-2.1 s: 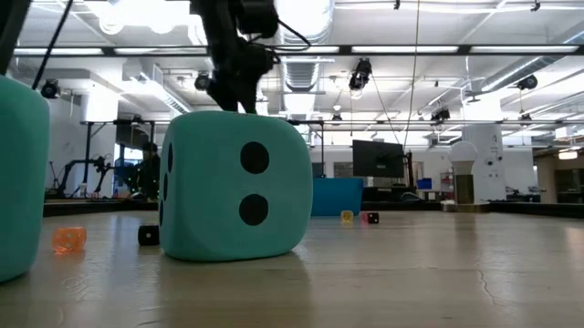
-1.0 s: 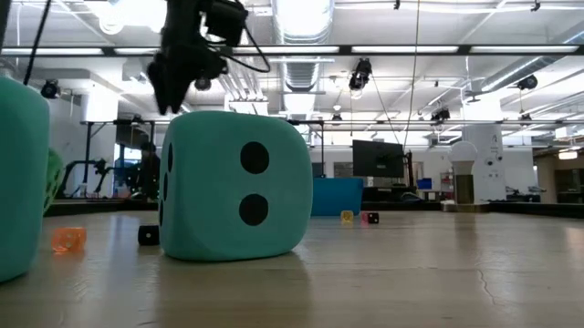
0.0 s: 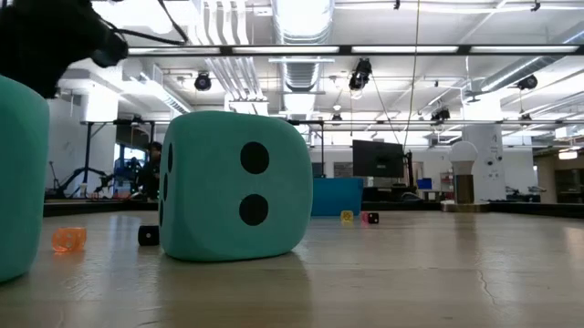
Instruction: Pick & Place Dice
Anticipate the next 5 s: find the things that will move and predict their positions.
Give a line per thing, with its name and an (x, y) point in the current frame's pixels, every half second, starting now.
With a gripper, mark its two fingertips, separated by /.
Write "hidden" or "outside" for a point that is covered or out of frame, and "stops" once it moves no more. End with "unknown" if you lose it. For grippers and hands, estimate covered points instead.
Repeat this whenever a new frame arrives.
green foam die: hidden hidden (18, 185) (33, 188) (30, 191) (30, 191) (57, 191) (79, 190) (81, 190) stops
robot's left gripper: (1, 107)/(28, 109) outside (36, 163)/(76, 152) (55, 154)/(91, 143) (15, 128)/(47, 130) (11, 155)/(23, 161) (51, 163)/(76, 159) (71, 158)/(90, 148) (79, 159)/(94, 152) (81, 165)/(97, 159) (82, 173)/(99, 171)

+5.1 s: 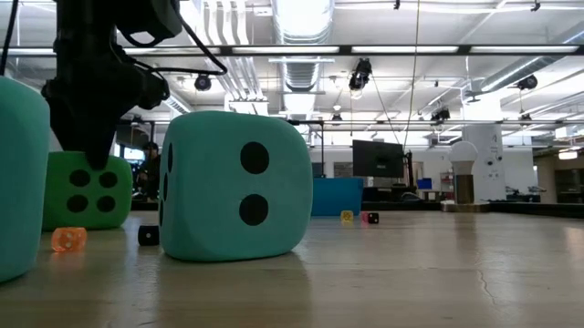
green foam die: (86, 190) (88, 190) (88, 190) (88, 190) (88, 190) (95, 185) (140, 154) (211, 108) (253, 119) hidden hidden
robot's left gripper: (81, 174)/(100, 171) (81, 174)/(101, 171) (81, 174)/(101, 171) (82, 174)/(102, 172) (83, 174)/(104, 171) (92, 167)/(117, 162) (131, 144)/(162, 134) (197, 101)/(231, 82) (233, 112)/(267, 95) (239, 140)/(275, 130) (232, 148)/(270, 141)

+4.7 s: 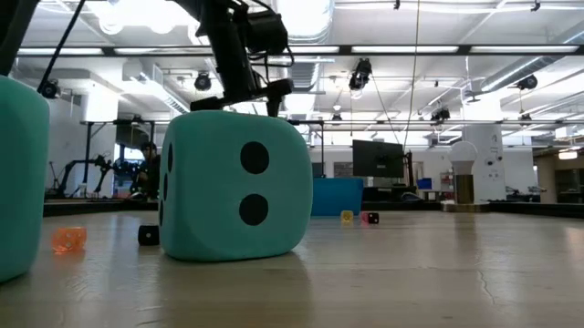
robot's left gripper: (236, 145)/(274, 137) (229, 150)/(268, 144) (232, 151)/(272, 142) (228, 157)/(268, 149) (228, 156)/(268, 148) (230, 156)/(270, 148) stops
robot's right gripper: outside outside outside outside outside outside outside outside outside outside (406, 28)/(406, 28)

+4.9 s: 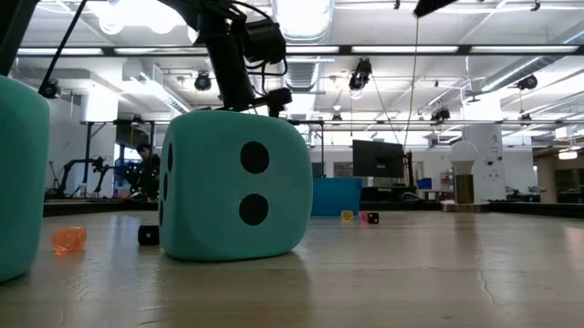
robot's left gripper: (234, 156)/(274, 145) (231, 157)/(271, 147) (232, 157)/(272, 147) (233, 158)/(274, 147) (230, 159)/(272, 148) (231, 157)/(273, 145) (226, 157)/(270, 146) (226, 157)/(270, 146) (224, 157)/(268, 146) (223, 156)/(268, 144) (223, 150)/(267, 137)
robot's right gripper: (414, 19)/(414, 19) (371, 43)/(371, 43) (334, 84)/(334, 84) (292, 115)/(292, 115) (274, 123)/(274, 123) (275, 138)/(275, 138) (279, 151)/(279, 151) (270, 140)/(270, 140) (270, 153)/(270, 153) (264, 140)/(264, 140) (267, 146)/(267, 146)

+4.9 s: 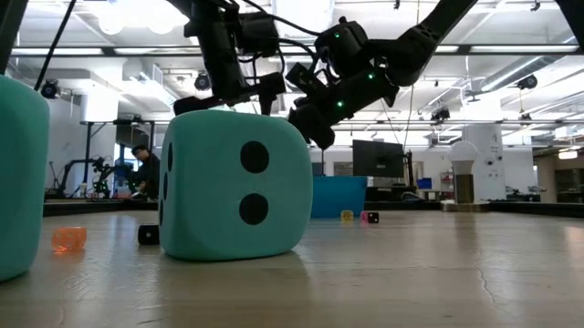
robot's left gripper: (223, 151)/(267, 138) (220, 150)/(265, 137) (214, 150)/(259, 139) (190, 136)/(234, 132) (187, 120)/(229, 114) (191, 112)/(228, 105) (192, 107)/(230, 98) (194, 100)/(235, 86) (188, 83)/(226, 62) (190, 80)/(227, 60) (200, 77)/(238, 52)
robot's right gripper: (267, 145)/(267, 145) (271, 148)/(271, 148) (272, 147)/(272, 147) (305, 114)/(305, 114) (359, 88)/(359, 88) (407, 81)/(407, 81) (415, 71)/(415, 71) (438, 69)/(438, 69) (530, 37)/(530, 37) outside outside

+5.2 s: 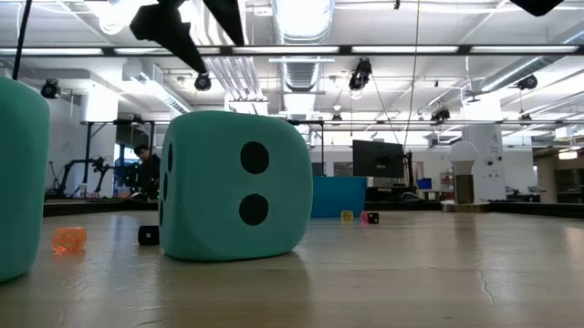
robot's left gripper: (208, 72)/(243, 44) (231, 54)/(257, 19) stops

